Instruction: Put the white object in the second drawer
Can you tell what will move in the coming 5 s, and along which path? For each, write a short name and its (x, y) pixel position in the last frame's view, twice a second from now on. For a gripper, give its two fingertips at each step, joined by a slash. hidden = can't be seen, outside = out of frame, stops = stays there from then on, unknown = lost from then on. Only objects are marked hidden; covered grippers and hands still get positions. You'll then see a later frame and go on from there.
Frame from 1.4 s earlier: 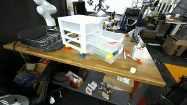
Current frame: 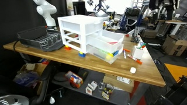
gripper: (168, 20)/(156, 19) (170, 32)/(157, 33) (167, 42)/(154, 44) (157, 60)/(146, 65) (155, 61)/(145, 66) (147, 65)/(138, 70) (145, 65)/(136, 69) (142, 68)/(134, 72) (140, 69)/(133, 74) (137, 71)/(133, 73) (135, 70)/(135, 70)

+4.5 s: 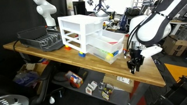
small white cap: (133, 70) (131, 69) (131, 69) (131, 69) (131, 69) (130, 69) (130, 66) (130, 49) (124, 33) (115, 38) (111, 41)
gripper: (137, 71)/(133, 73) (135, 70)/(135, 70) (136, 70)/(135, 71) (137, 66)/(131, 70) (135, 65)/(128, 70) (132, 67)/(128, 70) (132, 65)/(129, 67) (134, 50)/(131, 52) (126, 32)/(122, 33) (116, 35)/(113, 37) (113, 36)/(108, 39)

